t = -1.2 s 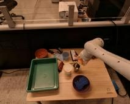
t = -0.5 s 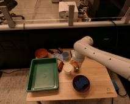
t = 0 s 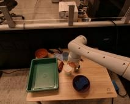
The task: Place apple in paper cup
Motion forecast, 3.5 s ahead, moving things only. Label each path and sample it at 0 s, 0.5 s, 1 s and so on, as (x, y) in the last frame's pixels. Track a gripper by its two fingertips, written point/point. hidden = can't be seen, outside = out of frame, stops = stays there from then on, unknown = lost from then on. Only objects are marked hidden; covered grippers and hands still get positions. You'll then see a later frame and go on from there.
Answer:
red-orange apple: (72, 64) (70, 64) (70, 65) (69, 66) (69, 67) stops
robot's right gripper: (73, 67)/(72, 67) (72, 67)/(69, 66) (76, 68)/(64, 65) (77, 68)/(63, 65) stops

